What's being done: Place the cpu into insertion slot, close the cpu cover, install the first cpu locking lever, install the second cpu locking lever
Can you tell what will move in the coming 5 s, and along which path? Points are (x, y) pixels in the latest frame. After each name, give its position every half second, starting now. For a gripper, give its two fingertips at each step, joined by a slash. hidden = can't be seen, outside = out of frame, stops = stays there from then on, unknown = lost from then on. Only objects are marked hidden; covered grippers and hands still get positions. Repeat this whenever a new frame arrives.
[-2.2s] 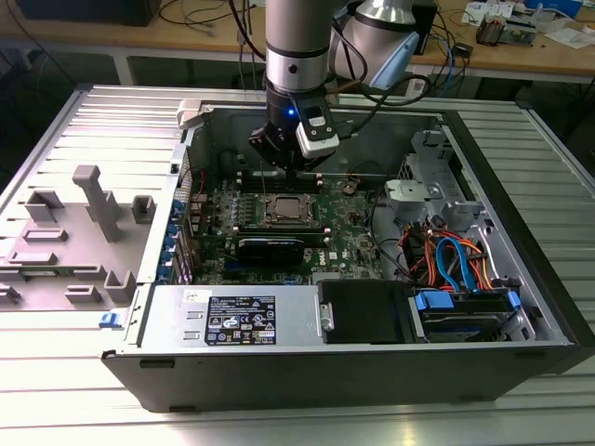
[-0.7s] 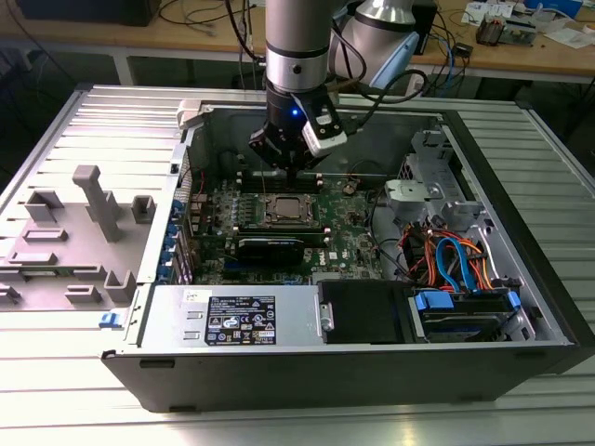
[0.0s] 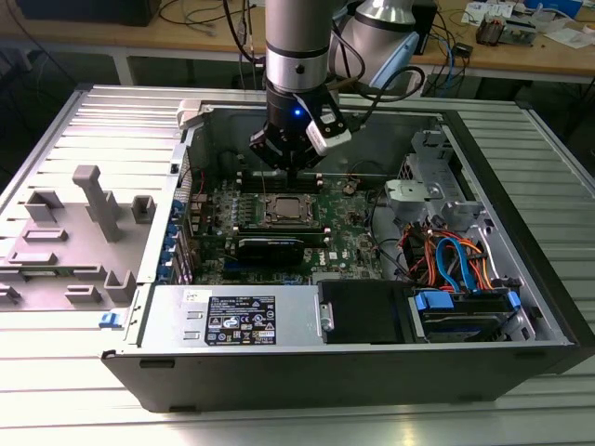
gripper: (291, 186)/(291, 186) (291, 186)/(291, 186) (290, 186)/(289, 186) (287, 186)/(287, 186) (280, 186)/(280, 186) (276, 186)/(276, 186) (273, 186)/(273, 186) (267, 185)/(267, 185) (262, 185)/(261, 185) (256, 185)/(255, 185) (254, 183)/(253, 183)

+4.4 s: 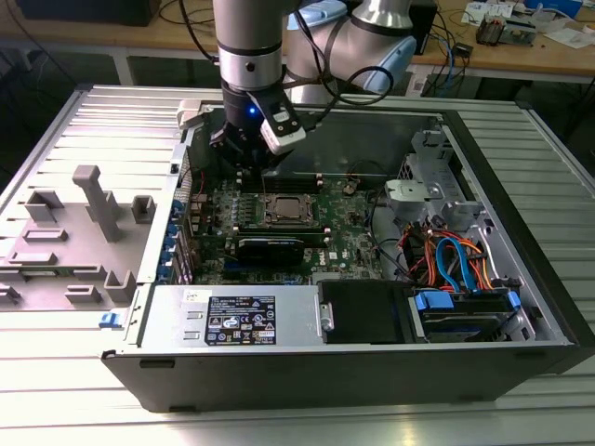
first metal CPU locking lever: (263, 179) (263, 179) (263, 179) (263, 179) (263, 179) (263, 179) (263, 179) (267, 181) (273, 183) (278, 184) (283, 186)
gripper: (257, 185)/(257, 185) (254, 184)/(253, 184) (254, 180)/(253, 180) (254, 177)/(254, 177) (254, 174)/(254, 174) (254, 174)/(254, 174) (254, 173)/(254, 173) (255, 172)/(254, 172) (259, 171)/(258, 171) (268, 171)/(268, 171) (268, 171)/(268, 171)

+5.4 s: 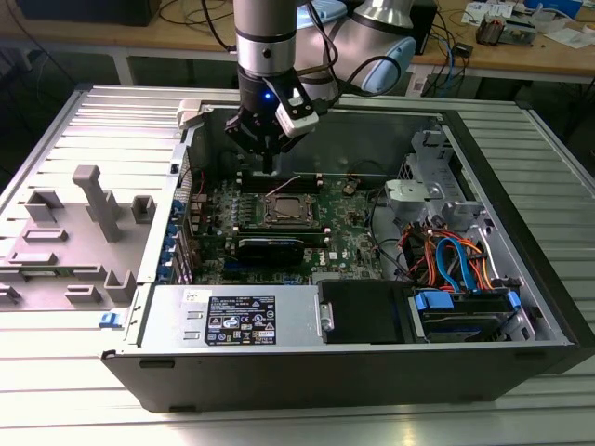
gripper: (268, 171)/(268, 171) (269, 172)/(268, 172) (270, 174)/(269, 174) (273, 175)/(273, 175) (274, 178)/(274, 178) (278, 178)/(277, 178) (281, 180)/(281, 180) (283, 181)/(283, 181) (285, 181)/(284, 181) (289, 183)/(288, 183) (293, 185)/(293, 185)

